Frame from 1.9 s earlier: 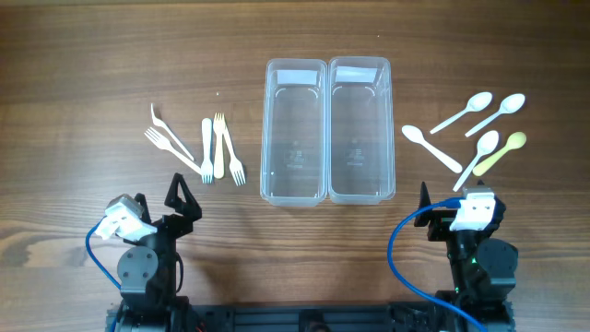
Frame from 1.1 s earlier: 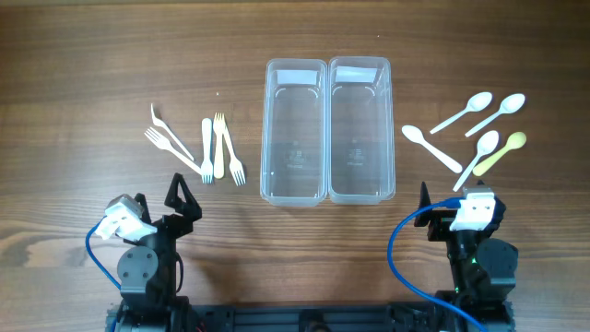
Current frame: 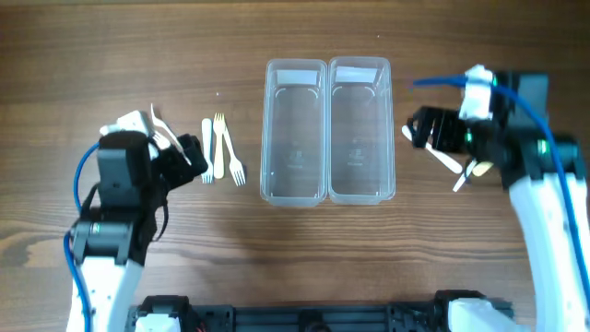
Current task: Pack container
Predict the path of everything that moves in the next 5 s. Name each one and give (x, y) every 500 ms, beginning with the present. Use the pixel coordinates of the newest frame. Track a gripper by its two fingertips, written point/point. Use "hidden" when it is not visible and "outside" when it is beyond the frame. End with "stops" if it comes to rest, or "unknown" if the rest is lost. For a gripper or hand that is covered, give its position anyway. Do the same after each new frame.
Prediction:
wide-handled white plastic spoon: (431, 148) (431, 148) (431, 148) (431, 148) (431, 150) (431, 151) (421, 148) (441, 98) (347, 136) (341, 138) (341, 138)
robot's right gripper: (411, 123)/(458, 128) (420, 135)/(463, 132) (418, 153)/(442, 150) (419, 148)/(440, 145) (420, 154)/(439, 151) (426, 151)/(433, 149) (420, 146)/(423, 147) (437, 95)/(440, 96) (346, 131)/(349, 132) (389, 106)/(419, 115) (480, 132)/(499, 153)

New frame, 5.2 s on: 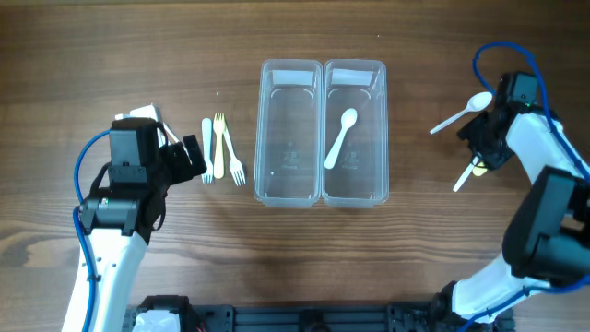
white plastic spoon: (478, 159) (471, 156) (453, 139) (369, 125) (359, 145) stops
yellow plastic spoon: (501, 153) (501, 153) (501, 153) (501, 153) (501, 153) (501, 154) (502, 158) (503, 162) (499, 155) (450, 115) (349, 138)
robot's right gripper: (468, 139)/(485, 157) (468, 150)/(473, 156) (484, 113)/(484, 114) (365, 129)/(365, 130) (415, 81)/(438, 92) (509, 151)/(520, 171) (494, 150)/(502, 166) (493, 166)/(498, 175) (494, 169)/(496, 173) (432, 109)/(436, 112) (354, 132)/(368, 134)

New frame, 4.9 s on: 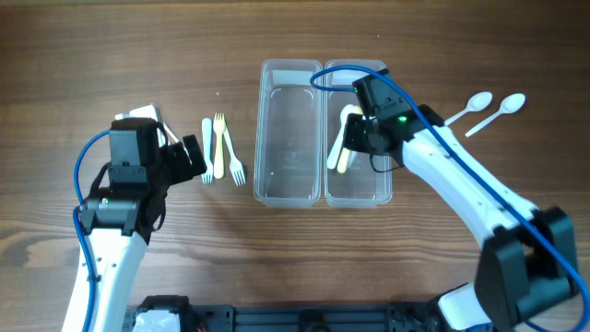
white plastic spoon: (360, 142) (371, 155) stops
white plastic spoon: (498, 113) (498, 113) (498, 113) (498, 113) (498, 117) (445, 83) (371, 77) (368, 79) (354, 91) stops
white plastic spoon: (464, 112) (464, 112) (464, 112) (464, 112) (464, 112) (464, 112) (464, 112) (464, 112) (464, 112) (464, 112) (473, 126)
robot's right gripper: (354, 136)/(365, 138) (474, 92)/(488, 105) (504, 96)/(513, 112) (495, 108)/(506, 123) (483, 123)/(490, 131) (486, 90)/(488, 91) (356, 139)/(365, 140) (473, 80)/(484, 90) (449, 98)/(461, 110) (459, 105)/(468, 117) (471, 130)/(477, 134)

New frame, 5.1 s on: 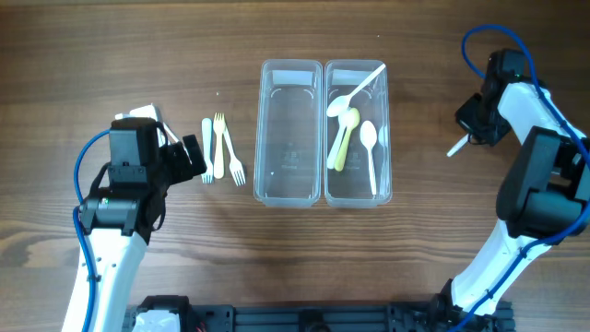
white plastic spoon: (354, 91) (354, 91) (354, 91) (355, 91) (356, 93) (357, 95) (358, 129) (358, 153) stops
white plastic spoon: (475, 130) (435, 75) (382, 116) (362, 134) (365, 133) (368, 131) stops
robot's left gripper: (146, 158)/(194, 146) (146, 158)/(194, 146) (146, 158)/(194, 146) (146, 158)/(194, 146) (146, 158)/(194, 146) (146, 158)/(194, 146) (146, 158)/(194, 146) (146, 158)/(194, 146) (178, 172)/(219, 156) (168, 148)/(193, 125) (170, 142)/(188, 125)
robot's right gripper: (472, 132)/(474, 133) (429, 79)/(430, 79) (349, 93)/(366, 96) (351, 83)/(372, 89) (356, 85)/(365, 87) (359, 88)/(360, 89) (365, 106)/(366, 106) (355, 96)/(379, 99) (486, 64)/(532, 91) stops

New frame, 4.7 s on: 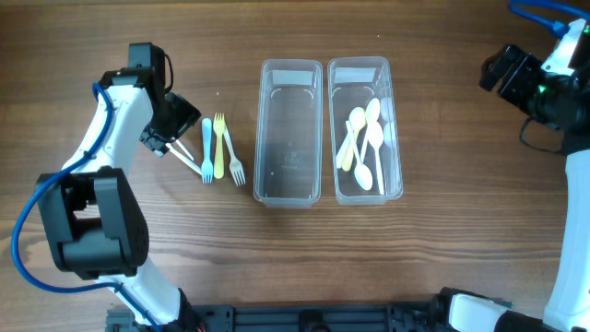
white plastic fork: (170, 132) (170, 132) (170, 132) (170, 132) (171, 132) (172, 132) (172, 132) (172, 132) (171, 138) (250, 127) (301, 127)
robot's left gripper: (169, 147)/(192, 124) (170, 146)/(187, 130) (170, 143)/(185, 128) (169, 143)/(186, 127) (166, 129)/(185, 111) (169, 143)/(188, 125) (173, 133)/(193, 114) (182, 149)/(201, 130) (183, 147)/(183, 147) (273, 100)/(273, 100) (279, 143)/(313, 151)

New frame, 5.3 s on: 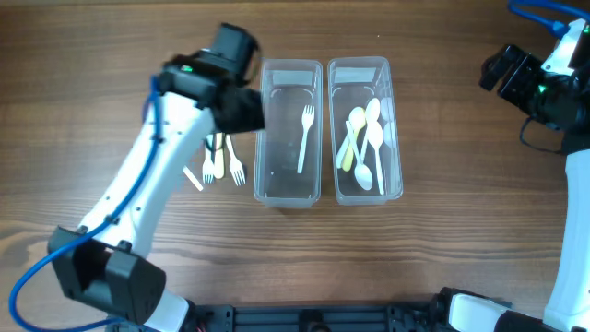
white plastic fork: (305, 137) (305, 137) (305, 137) (305, 137) (305, 137) (305, 137) (305, 137) (305, 137) (305, 137) (307, 132) (309, 125)
white plastic fork: (178, 159) (178, 159) (187, 130) (196, 101) (291, 129) (293, 141) (293, 143) (293, 143) (293, 143) (289, 143) (284, 144)
light blue plastic fork: (207, 150) (207, 150) (207, 150) (207, 150) (207, 150) (207, 150) (207, 150) (204, 150) (218, 124) (260, 130) (303, 162)
robot's left gripper: (216, 126)/(256, 121) (171, 178)/(189, 163) (177, 174)/(186, 165) (185, 138)/(186, 138) (287, 136)/(293, 137) (201, 119)/(230, 117) (193, 145)/(214, 144) (196, 150)/(215, 149) (201, 160)/(202, 160) (296, 127)/(298, 127) (234, 105)/(264, 105)

